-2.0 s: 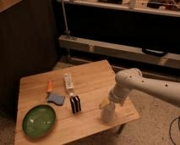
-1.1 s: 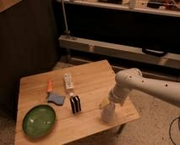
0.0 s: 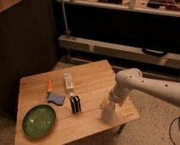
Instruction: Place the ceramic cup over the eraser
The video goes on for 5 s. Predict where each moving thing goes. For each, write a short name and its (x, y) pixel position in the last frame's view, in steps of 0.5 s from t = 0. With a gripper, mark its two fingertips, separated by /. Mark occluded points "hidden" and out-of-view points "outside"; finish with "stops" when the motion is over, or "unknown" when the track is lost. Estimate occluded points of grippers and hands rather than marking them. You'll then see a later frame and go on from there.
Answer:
white ceramic cup: (108, 113) (110, 110) (111, 107) (112, 95) (111, 82) (94, 81) (77, 80) (72, 82) (82, 80) (82, 84) (81, 88)
robot's right gripper: (103, 107)/(115, 104) (108, 106)/(110, 105) (112, 101)/(113, 100) (118, 85)/(119, 84) (112, 65)/(114, 64) (95, 61)/(96, 60) (73, 70)/(75, 69) (73, 71)/(74, 70) (81, 72)/(82, 71) (82, 76)/(83, 75) (83, 77)/(84, 76)

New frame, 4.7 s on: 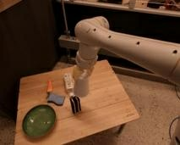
white ceramic cup: (82, 86) (81, 89) (80, 93) (75, 92) (70, 94) (75, 92) (80, 90) (79, 91) (77, 93) (75, 94) (74, 98)
robot's right gripper: (82, 76)/(83, 76) (83, 79)/(84, 79) (80, 82)/(82, 81) (76, 81)/(77, 80) (67, 86)/(68, 85) (71, 84)/(73, 84) (81, 81)/(83, 80) (80, 82)/(81, 81) (77, 84)/(78, 83) (75, 85)/(76, 84) (71, 90)/(76, 87)

